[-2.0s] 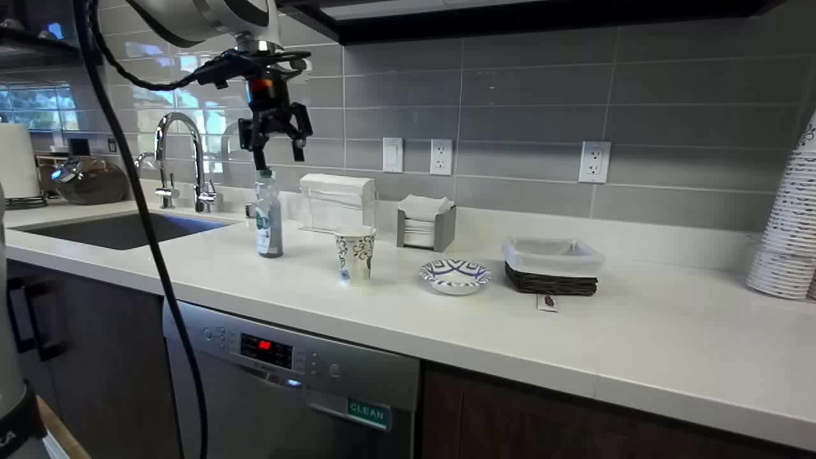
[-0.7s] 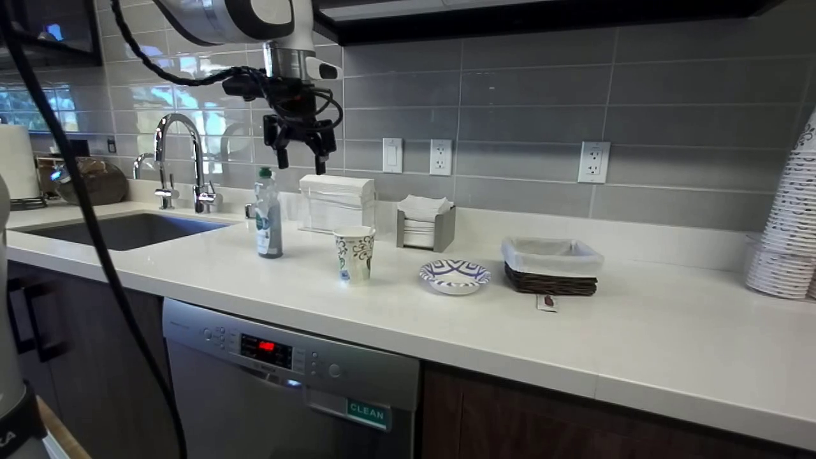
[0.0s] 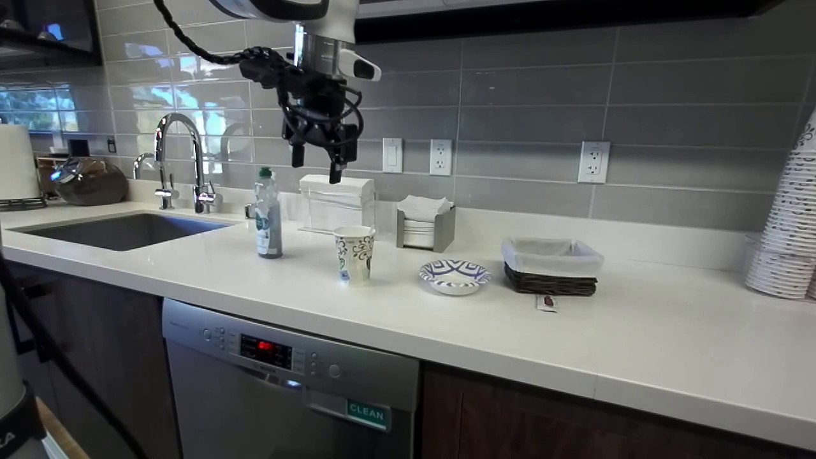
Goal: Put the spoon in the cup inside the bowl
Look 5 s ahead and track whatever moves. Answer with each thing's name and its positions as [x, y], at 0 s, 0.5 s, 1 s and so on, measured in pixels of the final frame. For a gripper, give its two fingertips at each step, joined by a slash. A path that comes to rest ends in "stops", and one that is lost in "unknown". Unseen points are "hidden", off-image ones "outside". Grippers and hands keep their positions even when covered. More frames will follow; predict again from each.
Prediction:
gripper: [335, 182]/[300, 168] [351, 186]/[312, 172] [352, 189]/[314, 173] [370, 203]/[332, 187] [381, 216]/[347, 199] [381, 223]/[353, 207] [379, 233]/[353, 218] [376, 230]/[353, 216] [371, 227]/[347, 211] [366, 228]/[344, 212] [361, 229]/[339, 211]

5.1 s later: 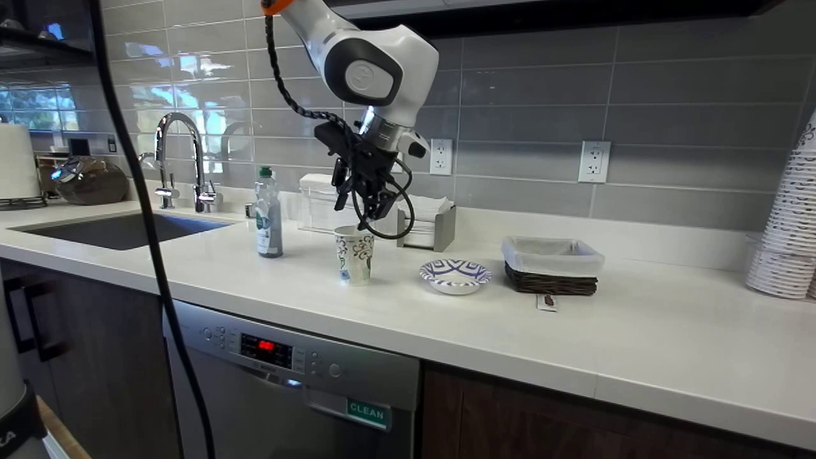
white plastic spoon: [351, 250] [351, 250] [351, 250] [351, 250] [351, 250] [351, 250] [345, 249] [340, 245] [342, 241] [344, 237] [346, 232]
gripper: [361, 229]/[339, 211] [360, 229]/[340, 212] [358, 228]/[340, 213] [355, 228]/[338, 214] [352, 231]/[335, 217] [350, 231]/[337, 221] [345, 228]/[342, 226] [344, 228]/[343, 227] [346, 226]/[344, 225] [350, 212]/[348, 212] [353, 203]/[352, 202]

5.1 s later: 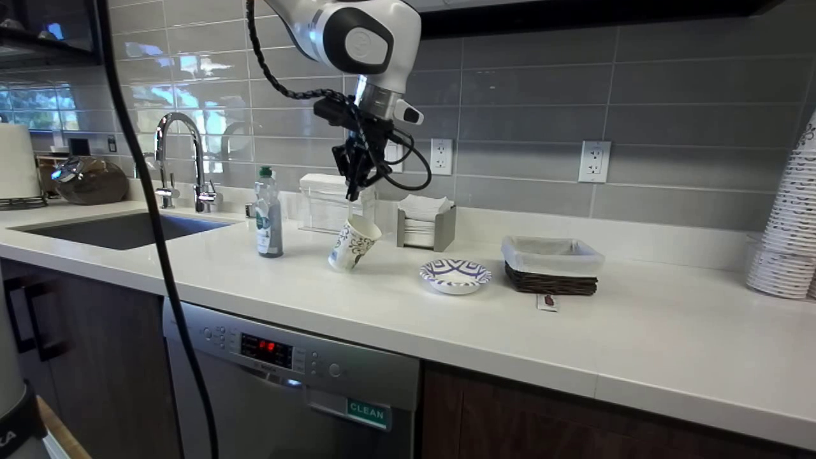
white plastic spoon: [347, 231] [342, 228] [340, 227] [335, 218] [330, 194] [343, 183] [386, 201] [421, 225] [438, 240] [442, 251] [442, 258]
patterned paper cup: [353, 244] [344, 244] [339, 244] stops
gripper: [353, 201]/[352, 200] [348, 197]/[346, 196] [346, 197]/[344, 196] [343, 189]/[342, 189] [329, 159]/[328, 158] [337, 147]/[335, 146] [379, 162]/[377, 162] [413, 193]/[411, 195] [424, 209]/[422, 210] [424, 224]/[423, 225] [425, 234]/[424, 235]

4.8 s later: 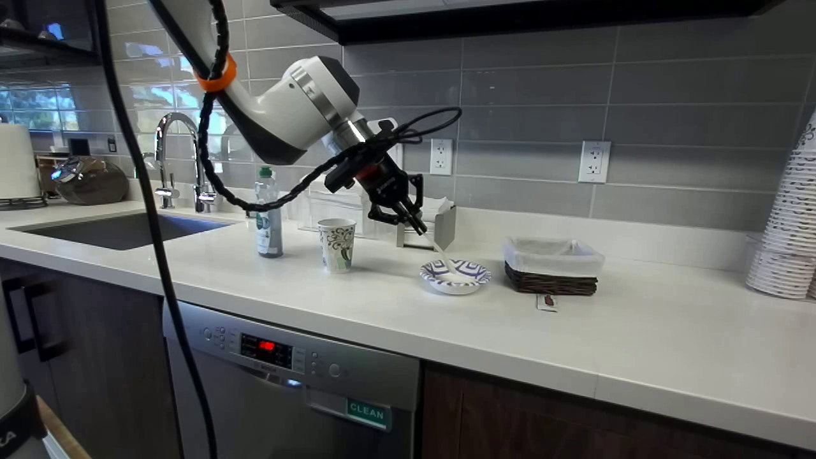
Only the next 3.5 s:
white plastic spoon: [442, 256] [443, 262] [444, 266] [444, 269] [444, 272] stops
gripper: [425, 230]/[423, 231] [424, 239]/[422, 240] [422, 248]/[420, 249] [424, 252]/[416, 257] [427, 249]/[407, 262] [427, 246]/[386, 257] [399, 159]/[360, 163] [394, 146]/[355, 149]

